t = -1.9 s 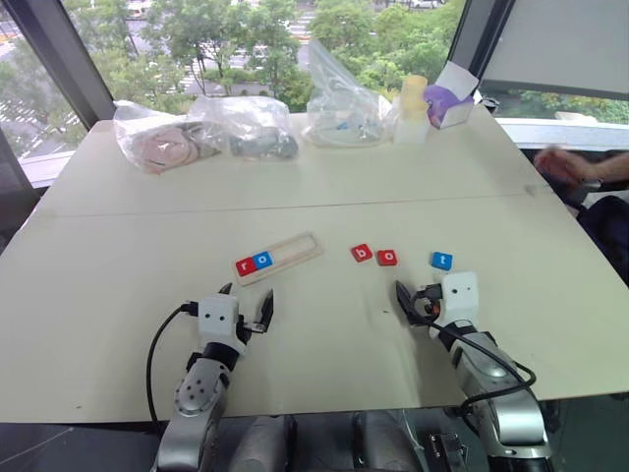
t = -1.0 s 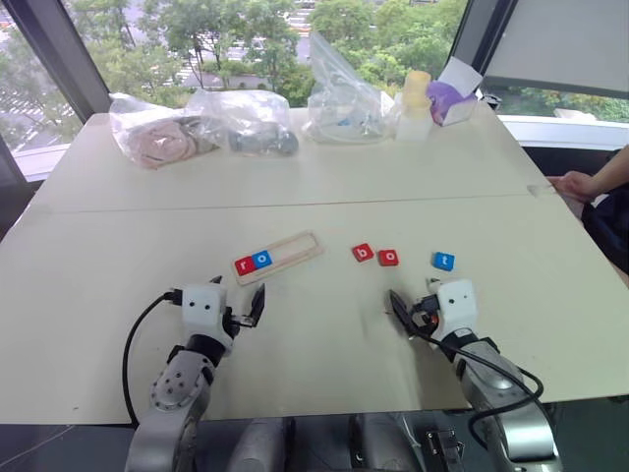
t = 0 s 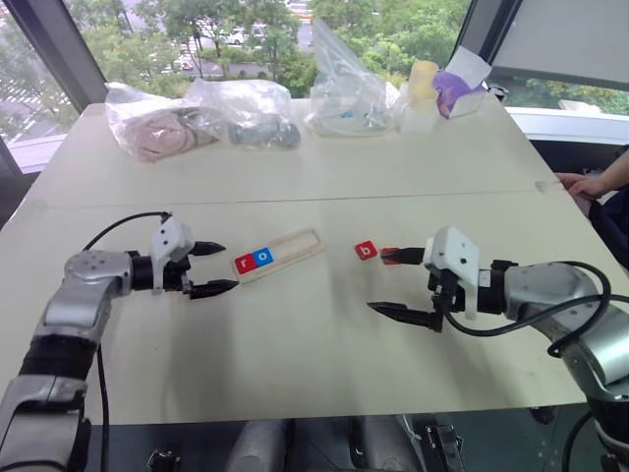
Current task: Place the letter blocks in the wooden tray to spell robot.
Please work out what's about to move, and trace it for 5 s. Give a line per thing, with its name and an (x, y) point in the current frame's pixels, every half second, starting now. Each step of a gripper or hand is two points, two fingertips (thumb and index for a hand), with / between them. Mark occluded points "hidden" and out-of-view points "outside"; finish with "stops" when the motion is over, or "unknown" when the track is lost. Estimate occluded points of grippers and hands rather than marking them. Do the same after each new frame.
wooden tray: (278, 258) (279, 254) (282, 254) (289, 264) (310, 311) (312, 320) (308, 322) stops
red letter r block: (245, 265) (246, 261) (251, 259) (258, 267) (275, 307) (276, 316) (271, 320) stops
blue letter o block: (261, 260) (263, 255) (271, 253) (283, 262) (304, 307) (306, 315) (301, 317) stops
red letter b block: (366, 250) (366, 250) (366, 250) (366, 250) (366, 250) (366, 250) (359, 249) (358, 249) (367, 244) (401, 305) (409, 324)
left gripper: (226, 248)/(239, 283) (240, 247)/(249, 282) (250, 246)/(258, 279) (258, 254)/(266, 287) (279, 292)/(279, 331) (280, 299)/(281, 344) (250, 308)/(254, 354) (239, 289)/(251, 332) (240, 279)/(256, 321) (249, 274)/(261, 317) (254, 273)/(265, 316)
right gripper: (367, 304)/(380, 257) (362, 305)/(378, 258) (361, 305)/(377, 257) (361, 304)/(378, 256) (360, 301)/(376, 253) (351, 290)/(370, 245) (345, 257)/(371, 230) (341, 256)/(357, 232) (353, 248)/(362, 234) (390, 310)/(406, 293) (405, 326)/(425, 290)
human hand: (556, 175)/(568, 192) (556, 174)/(568, 191) (555, 175)/(568, 193) (553, 176)/(566, 193) (554, 177)/(566, 191) (550, 174)/(563, 190) (544, 170)/(558, 187) (542, 168)/(553, 183) (542, 168)/(558, 188) (539, 167)/(548, 180) (542, 169)/(552, 183)

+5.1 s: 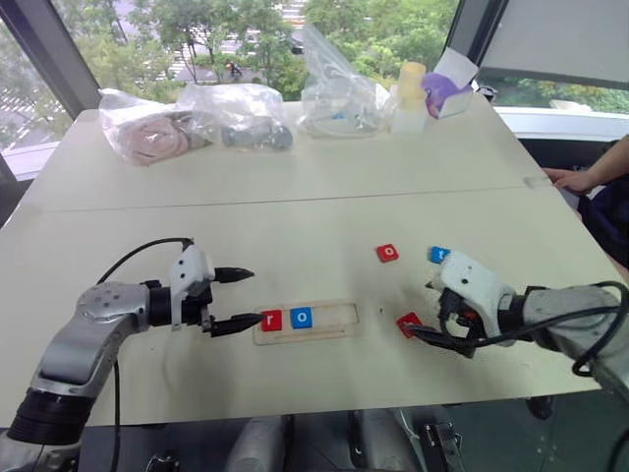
red letter b block: (409, 324) (408, 324) (405, 321) (356, 306) (319, 310) (321, 316) stops
red letter o block: (384, 253) (384, 253) (384, 253) (384, 253) (384, 253) (384, 253) (384, 253) (384, 252) (387, 258) (405, 291) (415, 311)
right gripper: (407, 326)/(427, 285) (412, 336)/(406, 291) (403, 332)/(395, 311) (353, 318)/(349, 295) (314, 321)/(313, 299) (316, 325)/(316, 304) (317, 314)/(316, 269) (370, 246)/(392, 225) (375, 264)/(384, 247) (393, 296)/(406, 278) (402, 319)/(419, 291)

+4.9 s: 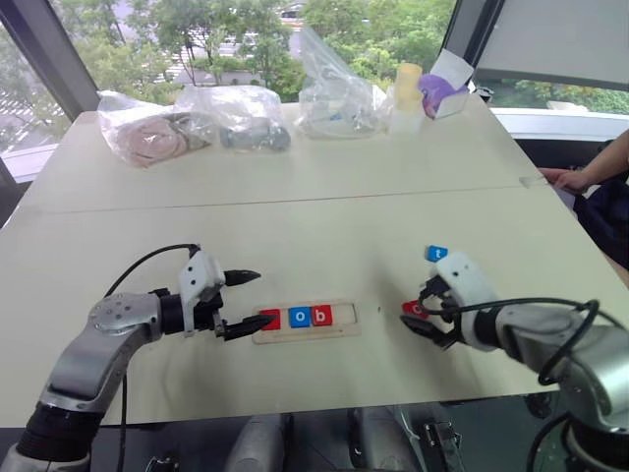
red letter b block: (321, 316) (321, 316) (321, 316) (321, 316) (321, 316) (321, 316) (321, 316) (320, 316) (316, 316) (312, 316) (307, 317)
red letter o block: (415, 311) (416, 312) (414, 314) (366, 312) (347, 312) (343, 313) (343, 313) (342, 314) (337, 314) (332, 315) (327, 315)
right gripper: (400, 317)/(421, 292) (411, 328)/(414, 286) (411, 328)/(410, 300) (364, 325)/(362, 301) (345, 324)/(344, 301) (340, 324)/(339, 299) (341, 324)/(339, 284) (344, 314)/(344, 269) (342, 316)/(343, 272) stops

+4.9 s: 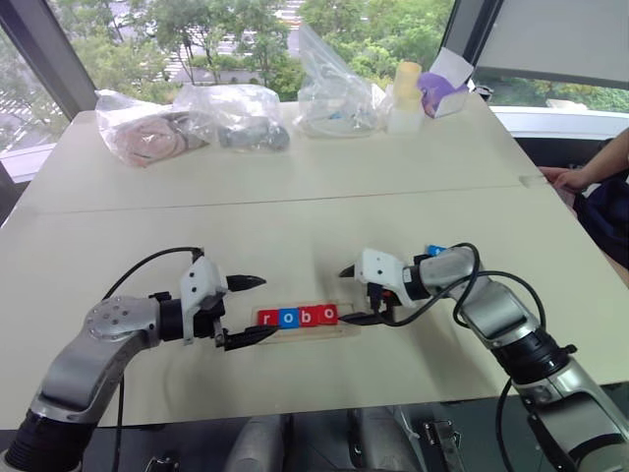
blue letter t block: (437, 255) hidden (437, 255) (436, 253) (429, 259) (413, 289) (407, 309) (408, 313) (406, 312) (385, 310) (357, 311)
left gripper: (266, 281)/(279, 326) (266, 279)/(280, 324) (269, 280)/(283, 325) (273, 279)/(285, 324) (275, 278)/(287, 324) (277, 278)/(290, 323) (278, 276)/(292, 320) stops
right gripper: (337, 318)/(338, 275) (345, 308)/(347, 265) (405, 239)/(432, 221) (410, 249)/(441, 239) (412, 259)/(438, 253) (402, 291)/(421, 281) (400, 312)/(423, 284) (409, 324)/(422, 281) (410, 333)/(404, 296) (385, 321)/(383, 299) (356, 322)/(356, 299)

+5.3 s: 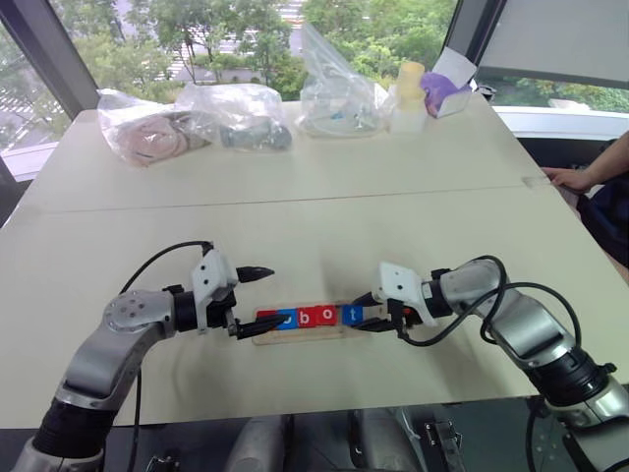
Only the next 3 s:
left gripper: (275, 271)/(290, 315) (275, 272)/(290, 316) (275, 274)/(290, 317) (274, 275)/(290, 318) (273, 277)/(288, 319) (273, 279)/(287, 322) (271, 282)/(285, 326)
right gripper: (351, 326)/(351, 303) (346, 324)/(348, 301) (353, 317)/(355, 286) (362, 310)/(364, 268) (367, 306)/(370, 264) (375, 302)/(378, 259) (382, 311)/(385, 265)

